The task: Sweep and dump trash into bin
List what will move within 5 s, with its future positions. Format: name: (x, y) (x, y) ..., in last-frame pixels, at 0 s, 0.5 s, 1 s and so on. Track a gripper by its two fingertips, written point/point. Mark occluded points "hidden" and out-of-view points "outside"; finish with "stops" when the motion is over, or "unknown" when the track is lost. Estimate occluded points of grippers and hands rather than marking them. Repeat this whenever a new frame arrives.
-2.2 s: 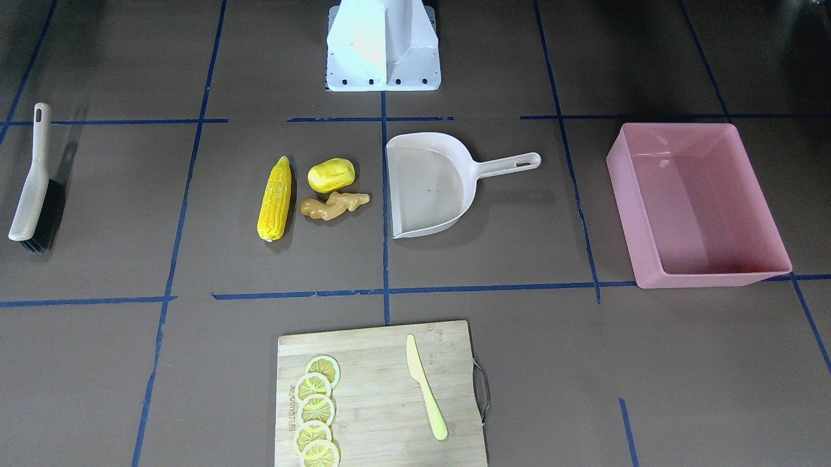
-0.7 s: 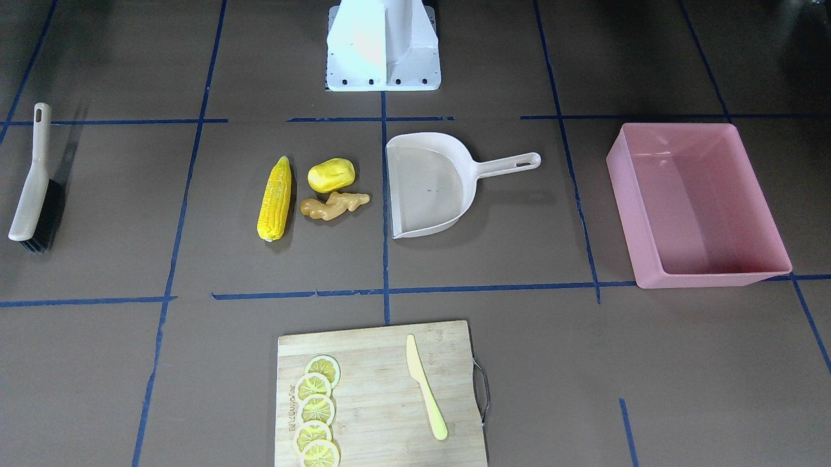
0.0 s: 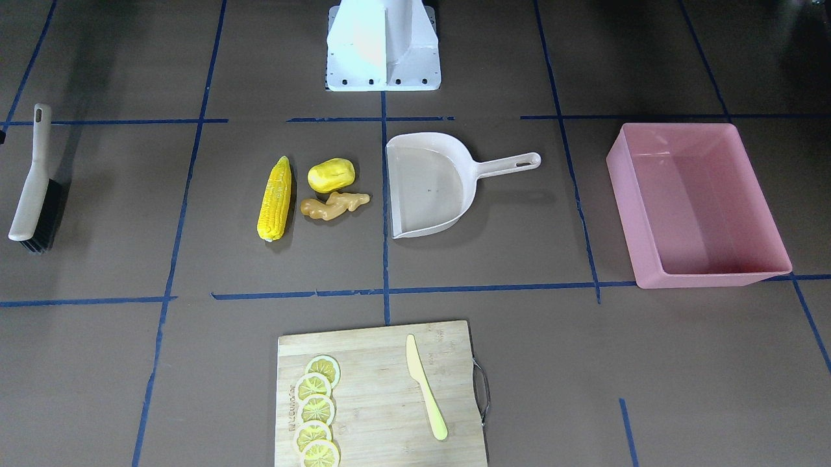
robot's left gripper: outside outside outside outside outside outside outside outside/(811, 170) (744, 201)/(693, 162) (606, 194)/(576, 149) (535, 185)/(519, 145)
robot's right gripper: outside (44, 144)/outside (57, 147)/(9, 149) (59, 150)/(16, 152) (60, 151)/(29, 153) (56, 152)/(43, 153) (62, 150)/(48, 152) stops

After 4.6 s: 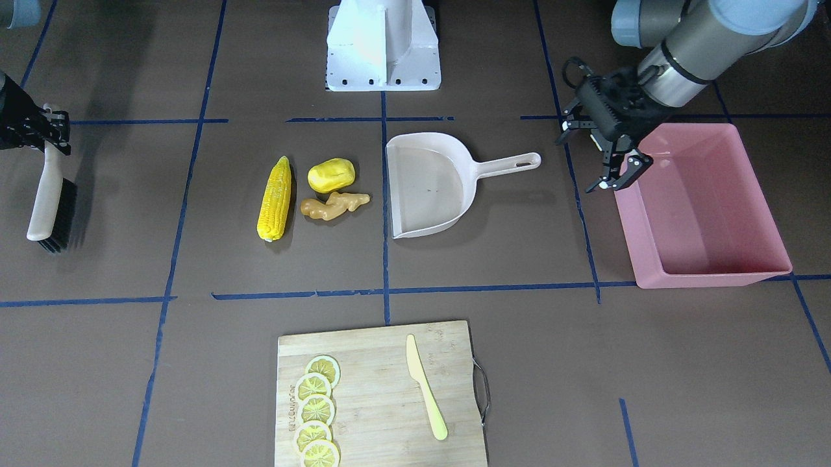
white brush with black bristles: (51, 188) (51, 188) (51, 188) (51, 188) (51, 188) (51, 188) (52, 188) (58, 190) (85, 187) (129, 187) (180, 188)
robot's left gripper: (590, 192)/(562, 148) (528, 183)/(513, 143) (510, 181)/(499, 143) (504, 186)/(494, 149) (494, 189)/(485, 155) (489, 183)/(486, 170) (490, 187)/(487, 174) (501, 195)/(499, 183) (499, 196)/(497, 184) stops
robot's right gripper: (65, 153)/(51, 154) (65, 153)/(51, 154) (65, 153)/(51, 154) (64, 153)/(51, 154) (65, 152)/(51, 154) (65, 152)/(51, 154) (65, 153)/(52, 154) (72, 156)/(58, 157) (86, 152)/(73, 154) (143, 149)/(131, 151) (190, 153)/(178, 154)

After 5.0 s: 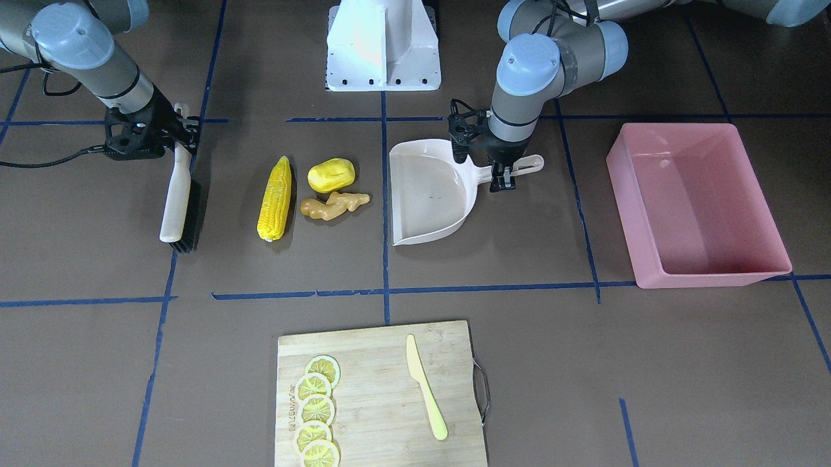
white brush with black bristles: (180, 188) (227, 185) (273, 181) (303, 177) (326, 173) (348, 167) (363, 166) (375, 164) (382, 162) (388, 161) (388, 158)
yellow corn cob: (274, 200) (289, 199) (304, 197) (327, 196) (350, 195) (371, 193) (383, 193) (394, 193) (403, 192) (412, 191) (414, 191)
yellow toy potato: (331, 175) (336, 174) (342, 173) (356, 172) (376, 168) (400, 161) (411, 162) (420, 162) (426, 161) (431, 161) (435, 161)
tan ginger root: (334, 206) (343, 205) (352, 204) (370, 202) (390, 200) (409, 197) (418, 199) (427, 200) (436, 200) (444, 200) (447, 200)
robot's right gripper: (191, 153)/(178, 154) (238, 149)/(226, 149) (284, 143)/(272, 143) (317, 146)/(305, 146) (340, 137)/(328, 137) (360, 132)/(348, 132) (377, 132)/(366, 132) (388, 129)/(376, 130) (388, 131)/(376, 132) (398, 128)/(386, 129) (397, 126)/(386, 127)

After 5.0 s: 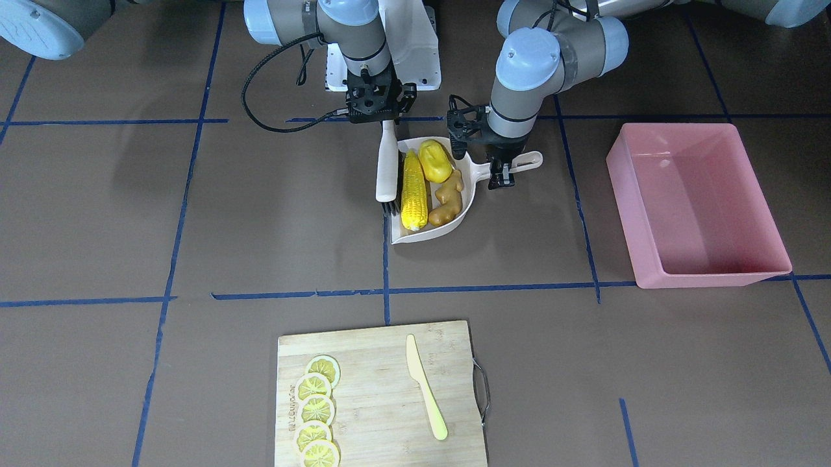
white brush with black bristles: (388, 158) (361, 156) (336, 164) (312, 177) (298, 184) (301, 180) stops
white dustpan: (443, 187) (443, 187) (439, 188) (433, 189) (442, 193) (475, 202) (564, 190) (653, 177) (706, 181) (748, 190) (770, 182)
yellow corn cob: (414, 191) (408, 191) (402, 192) (398, 194) (411, 199) (453, 206) (543, 192) (633, 177) (686, 182) (728, 192) (714, 203)
yellow toy potato: (435, 161) (430, 163) (424, 164) (416, 164) (426, 165) (462, 167) (553, 156) (643, 144) (695, 149) (736, 158) (716, 161)
tan ginger root: (447, 200) (447, 200) (445, 200) (441, 202) (454, 204) (493, 209) (580, 200) (667, 191) (720, 196) (764, 205) (742, 198)
robot's left gripper: (493, 189)/(490, 177) (493, 189)/(491, 177) (492, 189)/(490, 177) (486, 189)/(483, 176) (487, 190)/(482, 177) (532, 190)/(524, 176) (611, 189)/(605, 174) (705, 179)/(698, 164) (767, 181)/(759, 166) (807, 188)/(799, 174) outside/(829, 181)
robot's right gripper: (397, 126)/(386, 127) (377, 117)/(365, 118) (348, 128)/(336, 128) (319, 143)/(307, 143) (306, 146)/(293, 146) stops

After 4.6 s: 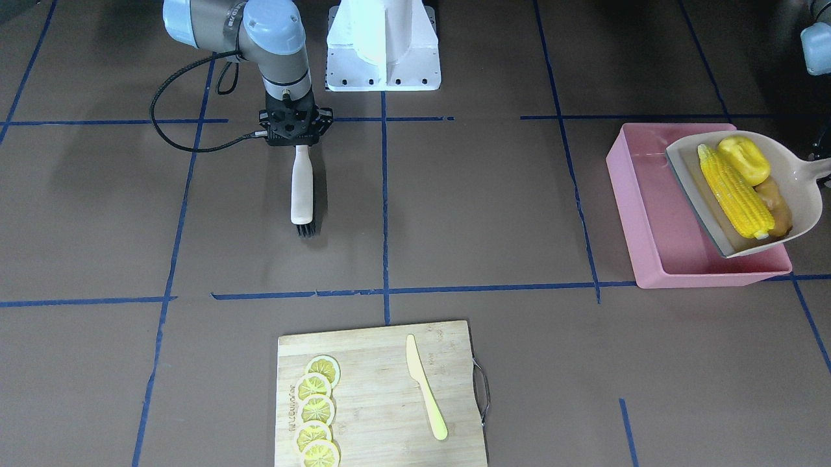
white dustpan: (756, 192) (773, 180) (790, 168) (807, 156) (792, 152) (776, 149) (760, 146) (682, 150) (595, 155) (528, 161) (493, 170)
yellow corn cob: (735, 193) (709, 205) (684, 217) (658, 229) stops
yellow toy potato: (743, 160) (710, 161) (677, 163) (645, 165) (641, 164) stops
tan ginger root: (771, 206) (736, 197) (701, 187) (666, 177) stops
robot's left gripper: (812, 190)/(803, 175) outside outside outside outside outside outside/(828, 130) (779, 150)/(767, 136) (656, 158)/(649, 144) (572, 165)/(568, 151) (531, 175)/(528, 162)

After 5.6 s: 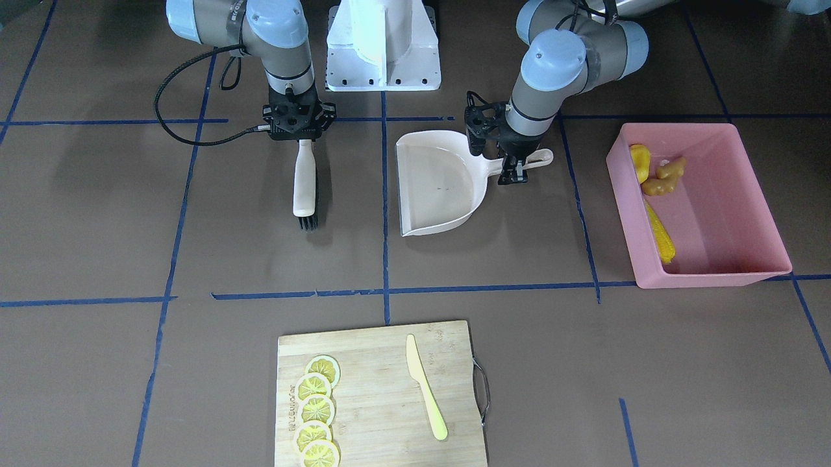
white brush with black bristles: (305, 174) (305, 174) (305, 174) (305, 174) (304, 175) (303, 176) (302, 177) (302, 177) (301, 178) (280, 186) (257, 195)
robot's left gripper: (502, 184)/(500, 172) (491, 183)/(489, 171) (488, 188)/(486, 172) (490, 194)/(484, 157) (505, 177)/(496, 139) (566, 189)/(538, 154) (682, 191)/(632, 168) (794, 165)/(737, 155) outside/(796, 140) outside outside
robot's right gripper: (312, 141)/(300, 142) (312, 141)/(300, 142) (312, 141)/(300, 142) (312, 141)/(300, 142) (311, 142)/(299, 143) (310, 144)/(298, 144) (310, 145)/(298, 145) (309, 146)/(297, 146) (309, 147)/(297, 147) (309, 148)/(297, 148) (294, 152)/(281, 152)

